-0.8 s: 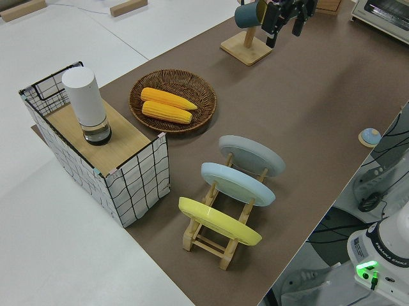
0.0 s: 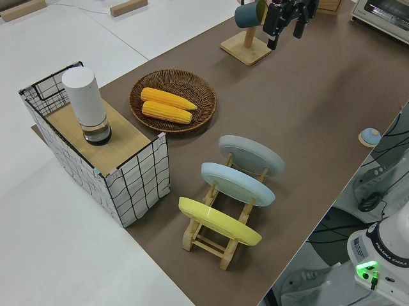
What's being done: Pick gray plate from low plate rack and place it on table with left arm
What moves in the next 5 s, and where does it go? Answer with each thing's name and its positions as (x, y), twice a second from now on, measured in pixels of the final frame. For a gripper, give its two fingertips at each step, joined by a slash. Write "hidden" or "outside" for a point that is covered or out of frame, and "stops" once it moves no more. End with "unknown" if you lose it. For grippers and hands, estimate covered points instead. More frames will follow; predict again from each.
gray plate: (252, 156) (252, 156) (252, 156) (252, 156) (252, 156) (252, 156) (252, 156) (253, 156) (254, 155) (261, 148) (270, 135)
black robot gripper: (271, 48)/(297, 37) (255, 65)/(282, 53) (238, 81)/(267, 69) (227, 100)/(257, 88) (226, 123)/(254, 110) (225, 142)/(252, 128) (224, 152)/(250, 139) (229, 152)/(246, 142) (235, 149)/(243, 144) (243, 140)/(246, 136) (252, 127)/(255, 123)

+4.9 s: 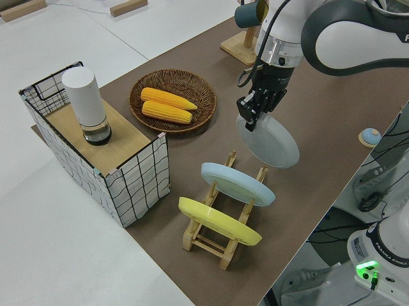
gray plate: (268, 140) (277, 123) (287, 106) (293, 101) (295, 107) (293, 120) (292, 126) (291, 131) (290, 136) stops
black robot gripper: (249, 130)/(253, 126) (258, 118)/(262, 114) (267, 105)/(271, 101) (273, 103)/(277, 99) (276, 111)/(280, 107) (274, 123)/(278, 119) (272, 127)/(277, 123) (267, 124)/(279, 113) (261, 121)/(282, 102) (267, 89)/(291, 71) (274, 52)/(301, 38)

